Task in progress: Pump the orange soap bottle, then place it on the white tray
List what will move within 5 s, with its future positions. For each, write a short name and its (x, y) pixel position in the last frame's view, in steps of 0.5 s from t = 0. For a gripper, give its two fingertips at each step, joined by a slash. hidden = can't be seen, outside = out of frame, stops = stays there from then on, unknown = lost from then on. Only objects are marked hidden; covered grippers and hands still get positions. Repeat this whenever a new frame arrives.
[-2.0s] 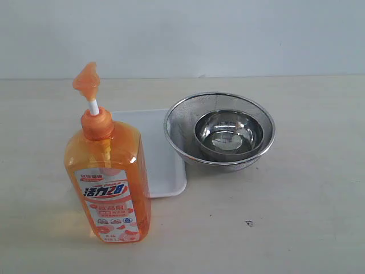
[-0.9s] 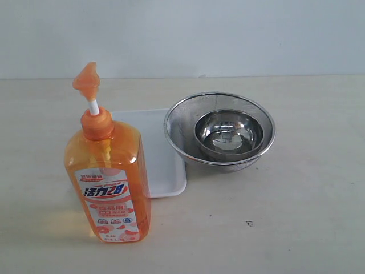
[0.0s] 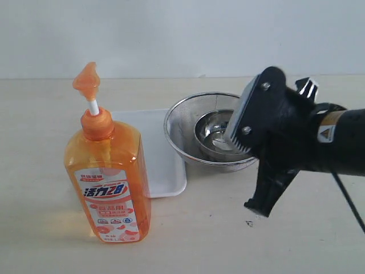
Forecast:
orange soap pump bottle: (108, 171) (108, 171) (108, 171) (108, 171) (108, 171) (108, 171) (108, 171) (99, 169) (90, 171) (92, 168) (92, 168)
white rectangular tray: (140, 153) (140, 153) (140, 153) (140, 153) (140, 153) (140, 153) (140, 153) (136, 149) stops
robot's right gripper: (237, 144)/(237, 144) (197, 124)/(197, 124) (199, 130)/(199, 130) (200, 169)/(200, 169) (184, 154)/(184, 154) (169, 181)/(185, 151) (133, 204)/(153, 165) (113, 200)/(130, 157) (116, 189)/(138, 154) (120, 179)/(145, 149) (119, 202)/(136, 161)

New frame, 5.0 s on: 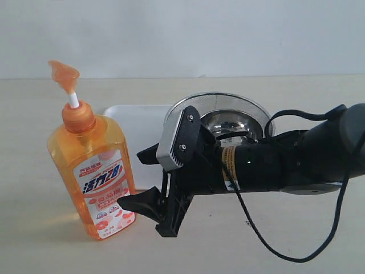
robot's left gripper: outside outside outside outside outside (13, 171)/(15, 172) (29, 158)/(32, 159) (46, 168)/(48, 169) (52, 168)/(54, 169) (76, 193)/(78, 195) (87, 212)/(88, 214)
robot's right gripper: (119, 202)/(136, 161) (117, 196)/(134, 155) (119, 188)/(137, 147) (122, 178)/(135, 140) (128, 165)/(146, 136) (126, 167)/(147, 140) (138, 160)/(157, 130) (141, 148)/(161, 118) (156, 113)/(156, 113) (120, 93)/(120, 93) (97, 109)/(97, 109)

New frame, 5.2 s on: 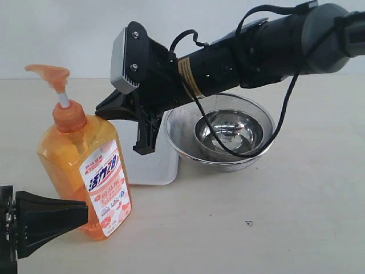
orange soap pump bottle: (85, 167) (81, 170) (78, 173) (77, 174) (77, 174) (78, 174) (220, 78) (326, 94) (335, 100) (329, 98) (323, 96)
robot's left gripper: (90, 210)/(92, 212) (95, 207)/(96, 209) (90, 227)/(91, 230) (83, 226)/(83, 229) (81, 235)/(82, 238) (79, 235)/(80, 238) (74, 230)/(75, 233) (53, 153)/(54, 154) (52, 151)/(54, 153) (52, 151)/(54, 153) (55, 152)/(57, 154)
robot's right gripper: (96, 114)/(96, 114) (102, 118)/(102, 118) (104, 101)/(109, 86) (26, 149)/(62, 104) (15, 149)/(54, 102) (30, 128)/(45, 110) outside (314, 12)/(339, 1) (311, 24)/(333, 15) (315, 41)/(336, 39) (332, 34)/(354, 36)

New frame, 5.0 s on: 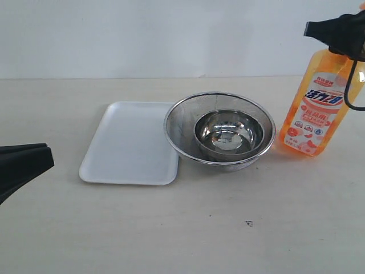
orange soap pump bottle: (323, 96) (319, 99) (315, 103) (313, 104) stops
robot's left gripper: (55, 152)/(57, 154) (56, 153)/(58, 154) (56, 153)/(58, 154) (57, 153)/(59, 155) (63, 120)/(65, 121) (164, 95)/(166, 96) (210, 78)/(212, 79) (242, 78)/(244, 79) (269, 78)/(271, 79) (275, 96)/(277, 96) (291, 103)/(293, 103)
robot's right gripper: (332, 34)/(354, 36) (309, 33)/(363, 34) (306, 25)/outside outside (358, 112)/outside (360, 118)/outside outside outside outside outside (349, 67)/(349, 67)

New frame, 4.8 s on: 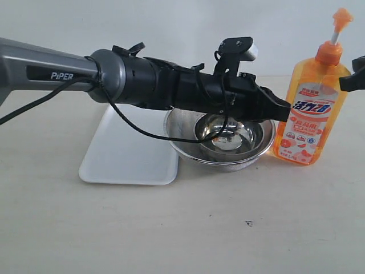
orange soap pump bottle: (313, 104) (309, 103) (307, 102) (307, 102) (307, 102) (307, 102) (307, 102) (307, 102) (304, 104) (300, 106) (294, 108)
white rectangular tray: (132, 143) (132, 143) (132, 143) (132, 143) (132, 143) (132, 143) (132, 143) (132, 143) (130, 143) (127, 143) (123, 143)
steel mesh strainer: (220, 131) (220, 131) (218, 132) (218, 132) (218, 132) (218, 132) (218, 132) (218, 132) (215, 133) (211, 134) (204, 135)
small steel bowl: (229, 135) (229, 135) (228, 136) (228, 136) (228, 136) (228, 136) (228, 136) (228, 136) (224, 137) (220, 138) (214, 140)
robot's left gripper: (285, 111)/(287, 111) (294, 99)/(296, 100) (250, 81)/(252, 82) (232, 65)/(234, 65) (254, 55)/(255, 55) (266, 66)/(268, 67) (277, 59)/(279, 60) (282, 67)/(284, 68) (286, 69)/(288, 70) outside outside
robot's right gripper: (354, 65)/(354, 65) (344, 78)/(344, 78) (349, 81)/(349, 81) (309, 89)/(362, 88) (302, 116)/(348, 98) (295, 103)/(340, 82) (288, 96)/(330, 79) (287, 91)/(328, 79) (286, 96)/(313, 85) (285, 105)/(311, 94) (280, 115)/(303, 100)

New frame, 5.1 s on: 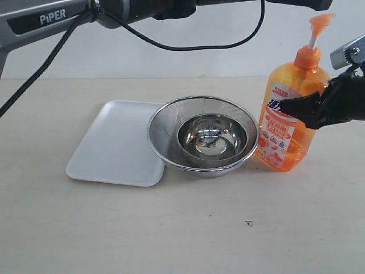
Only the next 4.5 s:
orange soap pump bottle: (293, 109) (297, 110) (301, 110) (304, 111) (305, 111) stops
robot's left gripper: outside outside (321, 12)/(323, 13) (311, 6)/(313, 7) (309, 15)/(311, 17) (318, 18)/(321, 19) (324, 22)/(326, 23) (342, 31)/(345, 33) (342, 38)/(345, 39) (334, 28)/(336, 29)
robot's right gripper: (282, 116)/(304, 101) (303, 118)/(326, 94) (293, 125)/(314, 96) (293, 123)/(315, 96) (293, 123)/(315, 96) (293, 123)/(315, 96) (294, 123)/(316, 96) (293, 123)/(315, 96) (293, 124)/(314, 96) (296, 122)/(318, 95)

